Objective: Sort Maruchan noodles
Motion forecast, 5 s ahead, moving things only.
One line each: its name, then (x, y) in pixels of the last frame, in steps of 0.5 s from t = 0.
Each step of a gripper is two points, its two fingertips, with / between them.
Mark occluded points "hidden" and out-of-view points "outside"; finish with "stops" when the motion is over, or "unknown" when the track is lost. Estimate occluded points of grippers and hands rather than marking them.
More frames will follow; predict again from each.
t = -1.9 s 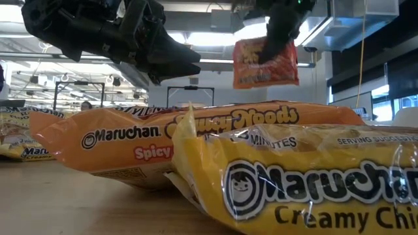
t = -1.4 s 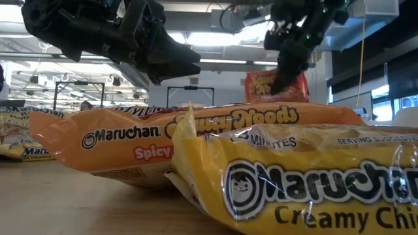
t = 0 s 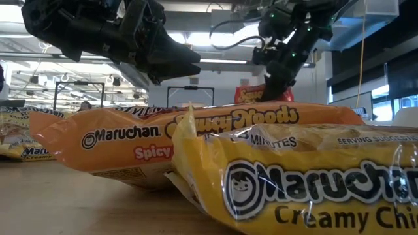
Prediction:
orange-red Saucy Noods packet: (265, 109) (261, 118) hidden hidden hidden hidden hidden hidden hidden hidden hidden
orange-red Saucy Noods packet: (197, 142) (197, 142) (197, 142) (197, 142) (197, 142) (197, 142) (197, 142) (197, 142) (197, 142) (197, 142) (201, 134)
yellow creamy chicken ramen packet: (325, 181) (325, 181) (325, 181) (325, 181) (325, 181) (325, 181) (325, 181) (325, 181) (325, 181) (325, 181) (330, 188)
robot's right gripper: (259, 109)/(260, 109) (253, 118)/(255, 117) (261, 131)/(263, 130) (261, 109)/(267, 111) (263, 44)/(264, 57) (280, 17)/(275, 32) outside/(299, 4) (306, 36)/(284, 58) (288, 67)/(267, 88) (242, 95)/(236, 118) (241, 140)/(237, 167)

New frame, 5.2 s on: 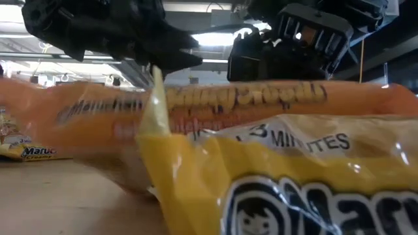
orange-red Saucy Noods packet: (202, 131) (204, 141) (215, 141) (234, 141) (221, 144) (221, 144) hidden (218, 140) hidden (229, 114) (255, 82)
yellow creamy chicken ramen packet: (333, 192) (333, 192) (325, 190) (310, 188) stops
robot's left gripper: (202, 60)/(200, 45) (126, 95)/(99, 65) (154, 132)/(120, 103) (191, 138)/(185, 131) (177, 68)/(169, 53) (182, 153)/(179, 160) (183, 153)/(180, 160) (183, 151)/(181, 159) (183, 127)/(181, 130) (158, 99)/(153, 102) (158, 98)/(154, 101)
robot's right gripper: (241, 137)/(237, 165) (301, 83)/(278, 121) (330, 100)/(286, 141) (259, 143)/(256, 149) (232, 76)/(237, 90) (213, 115)/(222, 129) (218, 123)/(227, 147) (209, 136)/(221, 161) (209, 136)/(211, 145) (225, 102)/(227, 107) (255, 60)/(256, 62)

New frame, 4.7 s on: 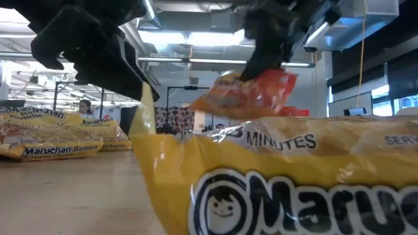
orange-red Saucy Noods packet: (272, 127) (272, 127) (272, 127) (275, 128) (277, 128) hidden hidden hidden hidden hidden (297, 129)
orange-red Saucy Noods packet: (245, 96) (261, 73) (266, 93) (275, 103) (278, 98) (284, 103) (287, 113) (284, 121) (290, 125) (297, 125) (302, 127)
robot's right gripper: (241, 82)/(241, 86) (256, 63)/(257, 63) (259, 87)/(260, 86) (270, 98)/(270, 96) (273, 93)/(273, 91) (278, 97)/(278, 95) (279, 102)/(278, 100) (279, 122)/(277, 120) (286, 125)/(284, 121) (293, 100)/(289, 95) (303, 126)/(300, 112)

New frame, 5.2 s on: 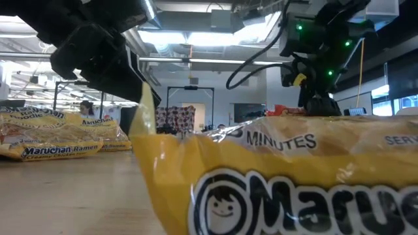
yellow creamy chicken ramen packet: (310, 188) (310, 188) (310, 188) (324, 163) (278, 137) (250, 151) (247, 151) (239, 150) (232, 149) (228, 146) (229, 143)
robot's left gripper: (160, 102)/(158, 106) (165, 98)/(162, 99) (167, 94)/(162, 90) (170, 94)/(167, 92) (170, 94)/(168, 92) (188, 84)/(188, 79) (209, 143)/(212, 148) (189, 111)/(190, 114) (198, 149)/(199, 158) (198, 153)/(199, 162) (198, 153)/(199, 162)
robot's right gripper: (303, 123)/(300, 107) (309, 79)/(302, 83) (383, 44)/(314, 87) (370, 159)/(305, 160) (285, 163)/(275, 147) (270, 98)/(270, 88) (235, 112)/(239, 119) (236, 119)/(242, 130) (240, 144)/(250, 157) (237, 125)/(245, 148) (246, 105)/(249, 134)

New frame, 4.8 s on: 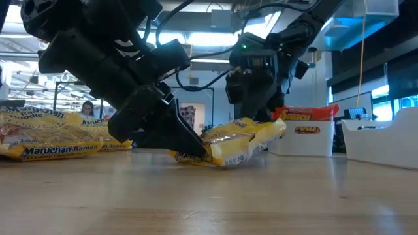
yellow creamy chicken ramen packet: (229, 143) (230, 144) (232, 144) (234, 144) (243, 136) (272, 117) (366, 77) (383, 82) (396, 103) (389, 111) (385, 121)
robot's left gripper: (198, 153)/(199, 162) (198, 152)/(200, 162) (199, 152)/(201, 161) (200, 151)/(202, 160) (199, 147)/(202, 156) (176, 108)/(172, 115) (175, 111)/(171, 118) (180, 110)/(177, 116) stops
robot's right gripper: (241, 121)/(248, 146) (245, 124)/(251, 146) (252, 118)/(257, 147) (229, 133)/(239, 161) (222, 139)/(227, 157) (262, 108)/(263, 119) (361, 78)/(357, 82) (389, 85)/(383, 86) (407, 104)/(394, 103) (396, 117)/(383, 115) (400, 123)/(386, 121)

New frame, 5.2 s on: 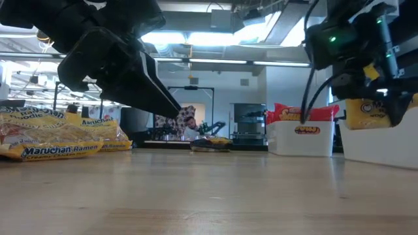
yellow creamy chicken ramen packet: (383, 126) (371, 130) (366, 132) stops
yellow creamy chicken ramen packet: (42, 134) (42, 134) (42, 134) (42, 134) (42, 134) (42, 134) (42, 134) (42, 134) (47, 137) (51, 140) (51, 143)
robot's left gripper: (180, 110)/(177, 116) (179, 112)/(175, 118) (179, 112)/(175, 118) (179, 112)/(175, 118) (173, 95)/(168, 97) (149, 35)/(140, 21) (78, 80)/(78, 72) (47, 108)/(52, 106) (53, 125)/(55, 120) (59, 127)/(59, 125) (67, 140)/(67, 140)
robot's right gripper: (398, 128)/(385, 127) (385, 132)/(366, 128) (386, 124)/(365, 119) (385, 104)/(369, 100) (318, 97)/(312, 95) (246, 31)/(240, 41) (189, 74)/(188, 76) (177, 79)/(178, 83) (178, 80)/(178, 83) (177, 79)/(177, 81) (176, 77)/(176, 80)

